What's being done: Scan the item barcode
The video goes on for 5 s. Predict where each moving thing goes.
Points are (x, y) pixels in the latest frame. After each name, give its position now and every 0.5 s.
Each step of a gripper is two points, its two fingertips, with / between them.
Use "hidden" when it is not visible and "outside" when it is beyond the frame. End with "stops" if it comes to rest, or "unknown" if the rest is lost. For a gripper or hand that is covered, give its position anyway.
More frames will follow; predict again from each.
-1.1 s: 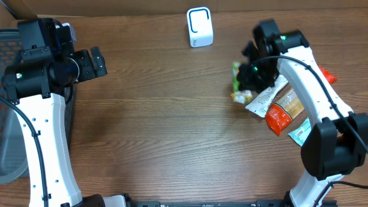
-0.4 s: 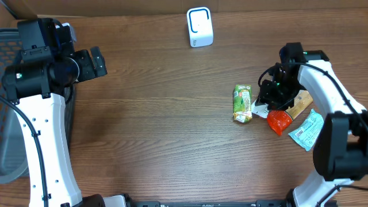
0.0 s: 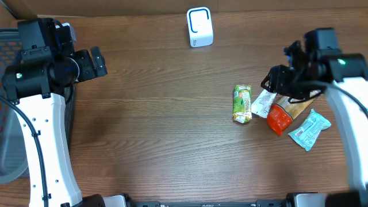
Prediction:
left gripper: (41, 51)/(95, 48) (41, 51)/(95, 48) (41, 51)/(95, 48) (41, 51)/(95, 48) (41, 51)/(95, 48) (41, 51)/(95, 48) (41, 51)/(95, 48) (41, 51)/(95, 48) (41, 51)/(95, 48) (41, 51)/(95, 48) (39, 63)/(95, 62)
right gripper: (262, 85)/(274, 93) (266, 93)/(279, 116) (274, 108)/(287, 142) (279, 111)/(289, 143) (276, 107)/(286, 140) (277, 103)/(275, 130) (284, 108)/(256, 125) (281, 114)/(251, 128) (284, 113)/(253, 126) stops

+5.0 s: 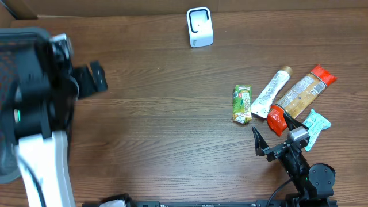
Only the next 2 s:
left gripper: (39, 63)/(95, 62) (56, 97)/(115, 94) (97, 110)/(138, 114) (102, 117)/(140, 120) (103, 118)/(141, 121)

